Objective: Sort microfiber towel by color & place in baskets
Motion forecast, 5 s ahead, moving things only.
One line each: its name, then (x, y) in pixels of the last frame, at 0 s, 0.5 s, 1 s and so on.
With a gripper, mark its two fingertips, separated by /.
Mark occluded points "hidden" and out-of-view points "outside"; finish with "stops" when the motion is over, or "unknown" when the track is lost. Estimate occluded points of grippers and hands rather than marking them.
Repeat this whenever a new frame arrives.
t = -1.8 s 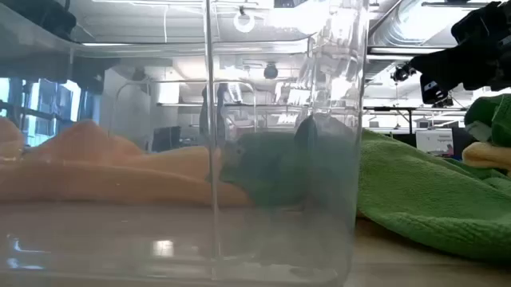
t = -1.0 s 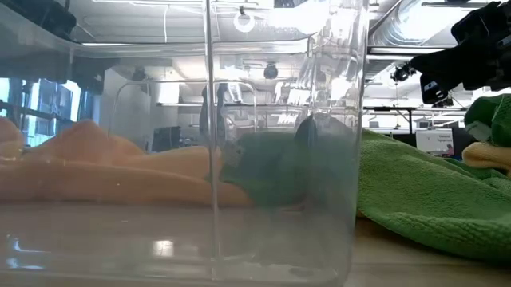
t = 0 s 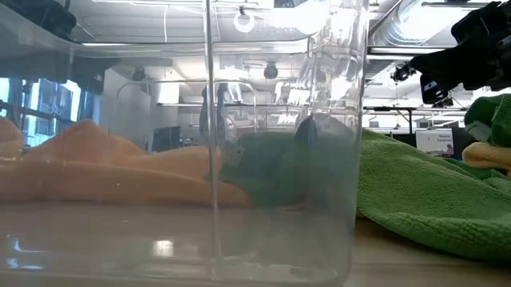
robot's right gripper: (413, 65)/(413, 65) (413, 65)/(413, 65) (413, 65)/(413, 65) (413, 65)/(413, 65) (408, 55)/(408, 55) (387, 51)/(387, 51) (384, 76)/(385, 76) (381, 125)/(381, 125) (374, 158)/(386, 159) (373, 186)/(387, 188) (386, 182)/(387, 182)

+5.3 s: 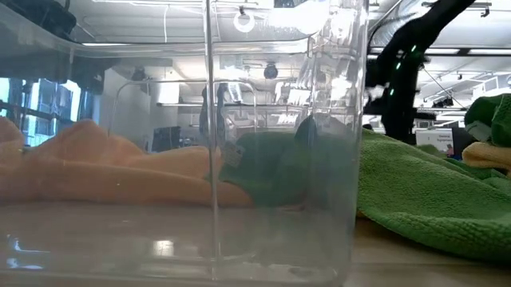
orange microfiber towel: hidden (408, 132) (406, 92) (346, 67) (295, 57) (275, 109) (269, 144) hidden hidden hidden hidden
robot's left gripper: (121, 42)/(121, 42) (121, 42)/(121, 42) (121, 42)/(121, 42) (121, 42)/(121, 42) (121, 42)/(121, 42) (121, 42)/(121, 42) (121, 42)/(121, 42) (121, 42)/(121, 42) (121, 42)/(121, 42) (123, 40)/(123, 40) (125, 26)/(125, 26)
robot's right gripper: (392, 148)/(392, 148) (409, 99)/(409, 99) (402, 50)/(402, 50) (347, 14)/(347, 14) (292, 24)/(292, 24) (271, 73)/(271, 73) (265, 118)/(265, 118) (266, 148)/(266, 148) (265, 127)/(267, 128) (270, 90)/(276, 94) (312, 62)/(312, 62)

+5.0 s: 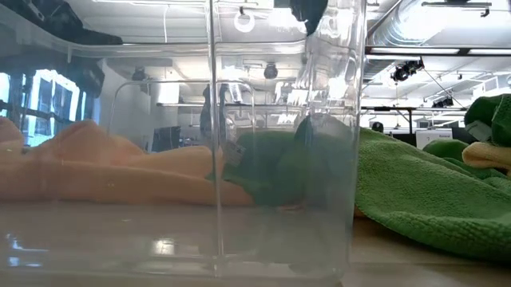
robot's left gripper: (125, 26)/(125, 26) (130, 43)/(130, 43) (112, 22)/(112, 22) (22, 19)/(22, 19) outside outside outside outside outside outside outside
robot's right gripper: (312, 62)/(312, 62) (379, 66)/(379, 66) (400, 68)/(400, 68) (399, 68)/(399, 68) (396, 67)/(396, 67) (393, 67)/(393, 67) (393, 67)/(393, 67) (393, 67)/(393, 67) (393, 67)/(393, 67) (397, 78)/(397, 78) (395, 78)/(395, 78)

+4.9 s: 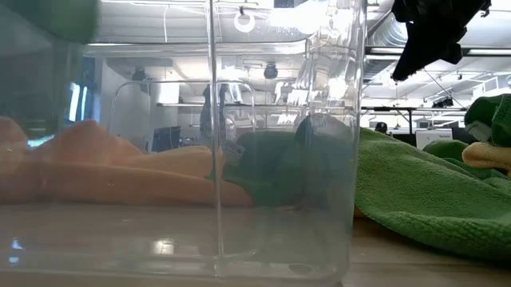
green microfiber towel: (38, 49) (144, 22) hidden (57, 30) (178, 100) (188, 132) (170, 134) (163, 137) (157, 145) (152, 153) (147, 158)
robot's left gripper: outside outside outside outside outside outside outside outside outside (177, 57)/(179, 56) (156, 43)/(188, 30)
robot's right gripper: (396, 79)/(396, 79) (394, 78)/(394, 78) (394, 77)/(394, 77) (394, 77)/(394, 77) (394, 77)/(394, 77) (396, 78)/(396, 78) (402, 81)/(402, 81) (405, 81)/(405, 81) (408, 83)/(408, 83) stops

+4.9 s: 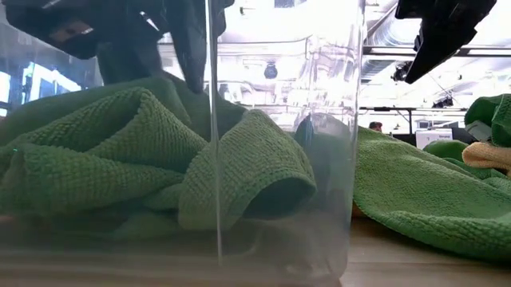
robot's left gripper: (170, 54)/(199, 42) outside outside outside outside (129, 21)/(125, 13) (130, 33)/(126, 26) (133, 35)/(130, 29) (135, 36)/(132, 30) (135, 36)/(132, 30) (132, 33)/(129, 26)
robot's right gripper: (409, 83)/(409, 83) (409, 83)/(409, 83) (409, 83)/(409, 83) (388, 71)/(388, 71) (382, 73)/(382, 73) (409, 113)/(409, 113) (504, 99)/(504, 100) outside outside outside outside

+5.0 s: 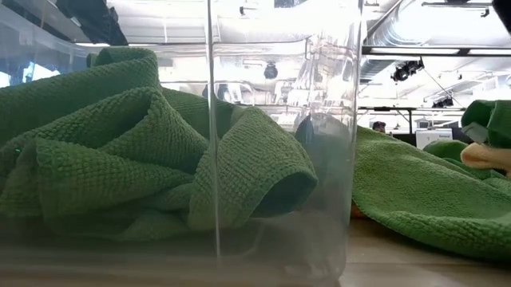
green microfiber towel: (144, 151) (144, 151) (144, 151) (144, 151) (144, 151) (145, 157) (145, 162) stops
green microfiber towel with tag: (493, 124) (478, 72) (331, 5) hidden (172, 18) (168, 33) (163, 51) (162, 55) (160, 60) (162, 63) (164, 65)

